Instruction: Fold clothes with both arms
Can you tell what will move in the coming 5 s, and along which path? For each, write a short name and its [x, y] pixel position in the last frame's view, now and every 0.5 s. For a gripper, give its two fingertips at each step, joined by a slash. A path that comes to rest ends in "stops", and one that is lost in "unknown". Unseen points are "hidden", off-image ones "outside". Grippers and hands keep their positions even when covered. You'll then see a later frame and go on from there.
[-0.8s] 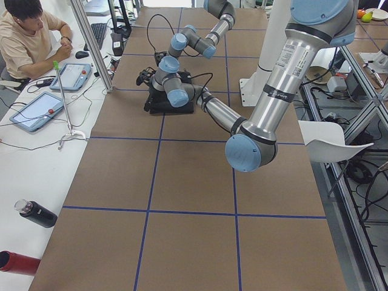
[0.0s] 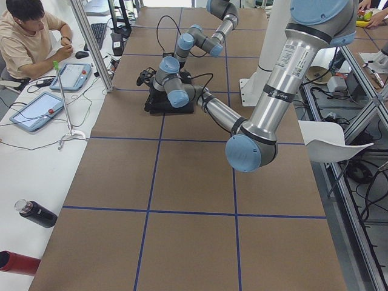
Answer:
robot's left gripper: [147, 110]/[154, 99] [147, 110]/[154, 98] [147, 107]/[155, 96] [152, 108]/[160, 97] [164, 107]/[172, 97] [163, 128]/[172, 117] [160, 166]/[170, 151] [167, 197]/[177, 178] [176, 206]/[185, 185] [178, 218]/[186, 196] [178, 218]/[185, 197]
robot's right gripper: [175, 79]/[173, 74] [164, 79]/[164, 75] [154, 75]/[153, 72] [155, 69]/[155, 60] [170, 43]/[170, 34] [186, 20]/[184, 12] [200, 5]/outside [210, 2]/outside stops

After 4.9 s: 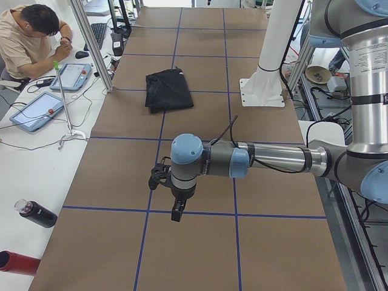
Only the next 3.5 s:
robot's left gripper: [178, 218]/[185, 197] [183, 221]/[190, 199] [188, 223]/[194, 201] [189, 216]/[195, 194] stops

